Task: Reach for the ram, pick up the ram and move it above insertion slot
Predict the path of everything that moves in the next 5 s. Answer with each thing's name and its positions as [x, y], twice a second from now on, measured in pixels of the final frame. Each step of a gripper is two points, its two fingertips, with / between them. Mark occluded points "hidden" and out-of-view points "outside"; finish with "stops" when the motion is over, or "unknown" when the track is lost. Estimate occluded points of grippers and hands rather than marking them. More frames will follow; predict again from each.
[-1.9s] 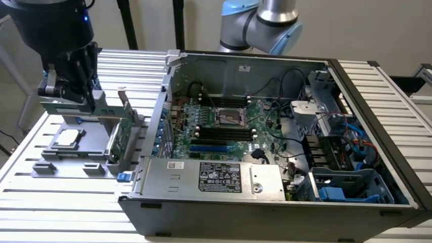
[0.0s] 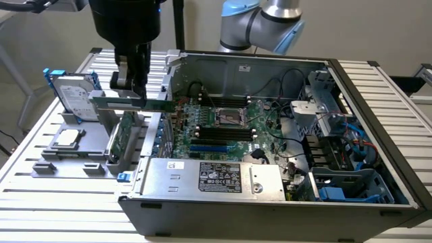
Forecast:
green RAM stick: [133, 105] [148, 104] [163, 103] [177, 103] [191, 103] [203, 102] [210, 100] [217, 96] [223, 92] [226, 88] [228, 86]
gripper: [156, 104]/[156, 105] [170, 103]/[170, 104] [184, 102]/[184, 103] [197, 101]/[197, 103] [210, 102]/[210, 103] [221, 102]/[221, 104] [228, 99]/[228, 100] [233, 95]/[233, 96] [237, 91]/[237, 92] [239, 87]/[239, 88] [242, 86]/[242, 87]

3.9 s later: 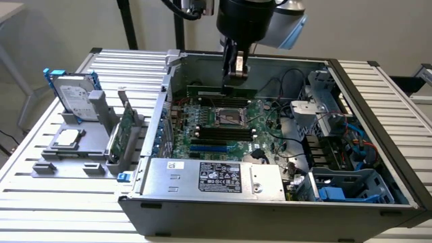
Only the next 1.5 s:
green RAM stick: [222, 92] [225, 89] [228, 87] [230, 85]
gripper: [237, 92]/[237, 93] [239, 87]/[239, 88] [241, 86]/[242, 87] [244, 85]/[244, 86]

